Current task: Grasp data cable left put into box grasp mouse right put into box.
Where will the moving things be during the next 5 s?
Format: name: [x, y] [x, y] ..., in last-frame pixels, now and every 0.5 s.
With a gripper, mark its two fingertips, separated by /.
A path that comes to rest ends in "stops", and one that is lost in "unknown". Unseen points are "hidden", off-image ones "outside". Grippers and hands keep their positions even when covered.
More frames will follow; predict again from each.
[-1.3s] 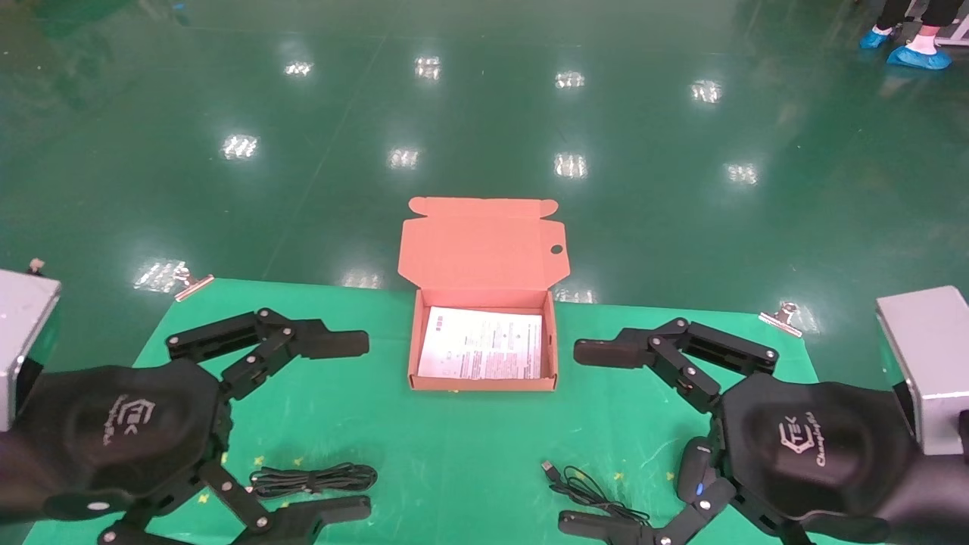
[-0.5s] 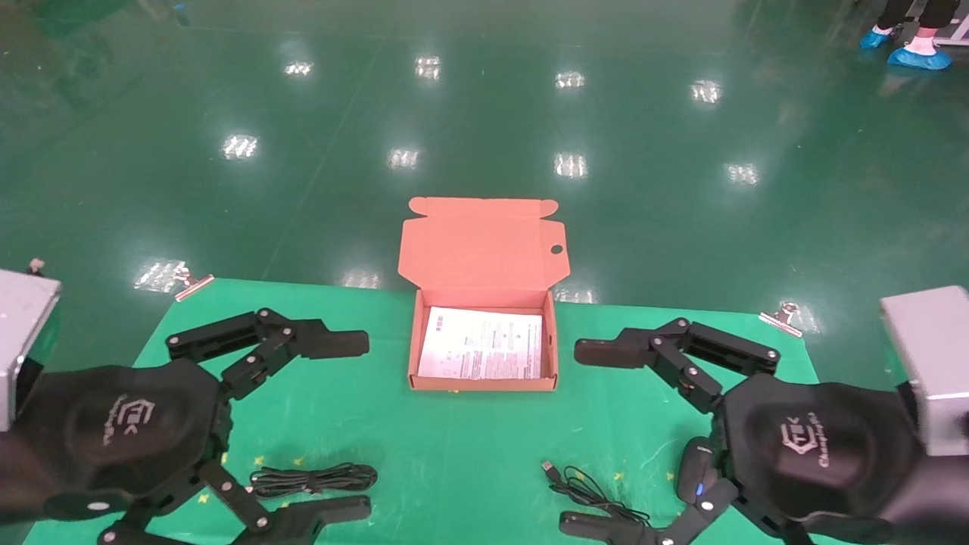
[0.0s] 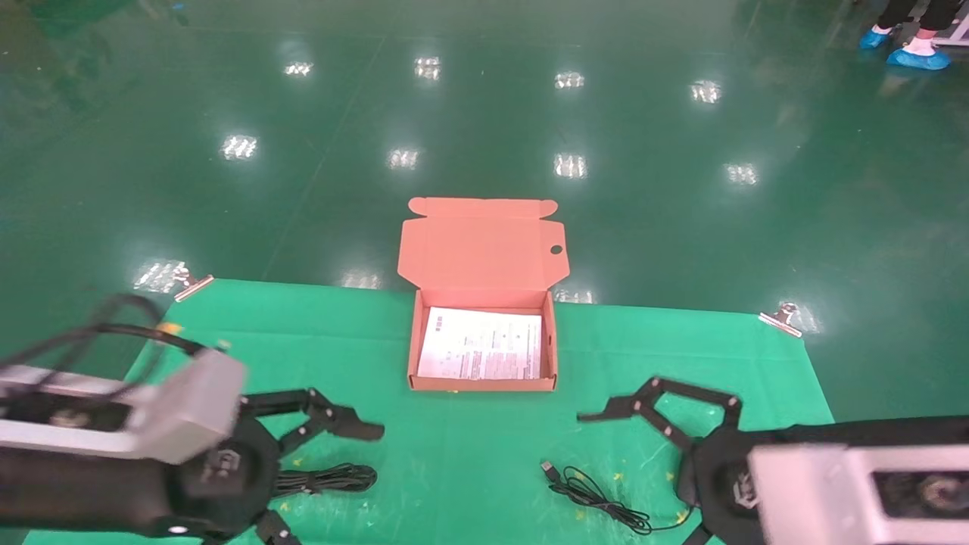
bundled black data cable: [313, 480] [313, 480] [313, 480] [313, 480] [313, 480] [313, 480] [315, 482] [315, 484] [311, 482] [314, 381] [323, 251]
black wired mouse: [698, 471] [698, 471] [698, 471] [698, 471] [698, 471] [698, 471] [698, 471] [698, 471] [699, 468] [641, 351] [581, 224]
robot's left gripper: outside/[393, 486] outside/[347, 511] outside/[321, 493] outside/[319, 494] outside/[317, 497] outside/[317, 500] outside/[320, 510] [322, 536]/[322, 522] [319, 522]/[319, 513] [314, 427]/[313, 419] [335, 290]/[335, 282]
robot's right gripper: outside/[608, 501] outside/[647, 511] outside/[660, 508] outside/[645, 514] outside/[633, 517] outside/[632, 517] outside/[632, 528] outside/[633, 541] [637, 536]/[636, 530] [651, 375]/[651, 371] [588, 206]/[589, 202]

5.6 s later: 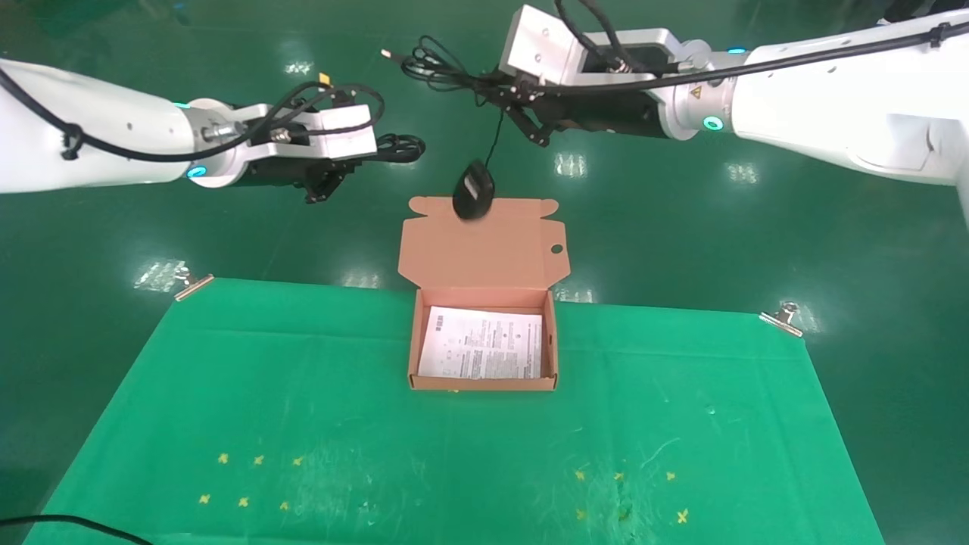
bundled black data cable: [357, 156] [321, 191] [294, 204] [266, 218] [266, 218] [266, 218] [353, 245] [408, 273] [441, 301] [475, 329] [482, 335]
black wired mouse: [474, 191] [506, 251] [480, 296] [454, 341] [459, 359] [462, 359] stops
robot's left gripper: [361, 208]/[360, 199] [321, 239]/[319, 231] [274, 260]/[272, 252] [271, 262]/[269, 254] [271, 262]/[269, 254] [273, 263]/[271, 255] [358, 286]/[357, 278] [456, 328]/[456, 321] [484, 366]/[485, 359] [483, 369]/[484, 359] [475, 325]/[476, 302]
robot's right gripper: [500, 149]/[501, 144] [487, 198]/[487, 193] [465, 271]/[466, 267] [462, 323]/[462, 319] [489, 354]/[490, 350] [491, 350]/[493, 344] [565, 310]/[572, 288] [677, 313]/[697, 269] [697, 324]/[723, 269] [698, 325]/[724, 269] [702, 298]/[729, 239]

